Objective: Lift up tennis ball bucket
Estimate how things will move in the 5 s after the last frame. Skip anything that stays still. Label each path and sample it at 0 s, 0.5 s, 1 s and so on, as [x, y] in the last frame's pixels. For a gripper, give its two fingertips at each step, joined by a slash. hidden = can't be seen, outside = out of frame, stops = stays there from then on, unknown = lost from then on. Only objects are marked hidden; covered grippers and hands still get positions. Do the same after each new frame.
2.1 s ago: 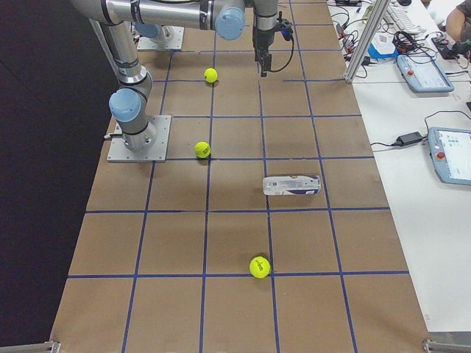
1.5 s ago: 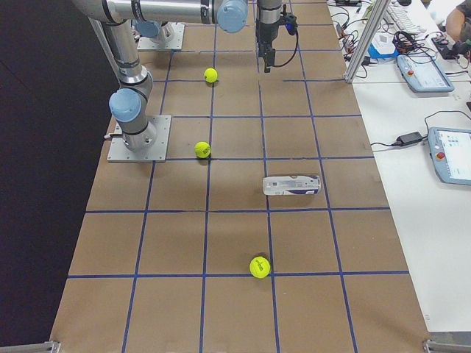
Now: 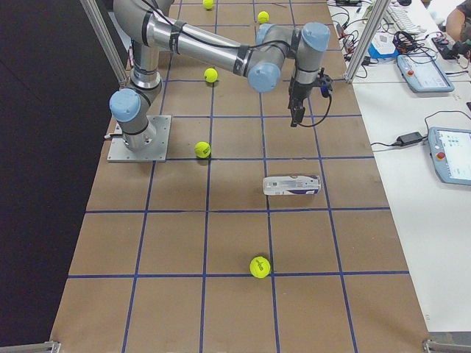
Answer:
white tennis ball can: [291, 185] [291, 185] [291, 185] [291, 185] [291, 185] [291, 173] [291, 147] [290, 122] [285, 98] [271, 76] [269, 71]
robot's right gripper: [290, 109]/[293, 126] [309, 156]/[314, 173] [319, 166]/[324, 184] [320, 160]/[326, 179] [316, 168]/[321, 186] [310, 174]/[315, 191] [310, 175]/[314, 189] [316, 123]/[325, 135] [291, 76]/[304, 81] [263, 58]/[276, 57] [257, 60]/[270, 57]

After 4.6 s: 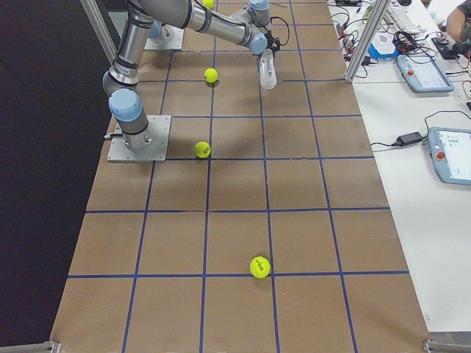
white tennis ball can: [268, 70] [270, 71] [271, 72] [277, 72] [283, 71] [283, 71] [283, 71] [282, 73] [279, 74] [282, 62] [286, 47]
robot's left gripper: outside outside outside outside [265, 9]/[268, 13] [269, 33]/[273, 34] [274, 46]/[278, 46] [277, 55]/[281, 54] [276, 58]/[277, 57] [279, 39]/[279, 39] [283, 24]/[283, 24]
robot's right gripper: [260, 59]/[273, 57] [256, 60]/[269, 57] [258, 58]/[274, 55] [271, 67]/[288, 69] [267, 69]/[282, 80] [252, 59]/[261, 74] [246, 49]/[249, 65] [248, 48]/[246, 64] stops

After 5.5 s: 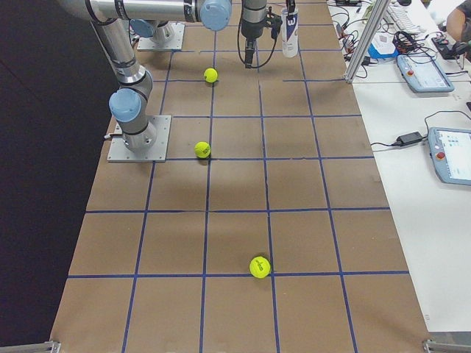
white tennis ball can: [290, 33] [288, 37] [285, 42] stops
robot's left gripper: [289, 19]/[289, 19] [291, 26]/[291, 27] [286, 32]/[286, 32] [285, 34]/[285, 35] [284, 24]/[284, 30] outside/[271, 4] outside stops
robot's right gripper: [250, 51]/[248, 67] [251, 53]/[248, 68] [250, 54]/[248, 69] [250, 53]/[248, 69] [250, 53]/[249, 68] [251, 53]/[249, 69] [254, 51]/[253, 66] [255, 48]/[254, 62] [255, 49]/[255, 63] [257, 51]/[256, 65] [259, 54]/[258, 68]

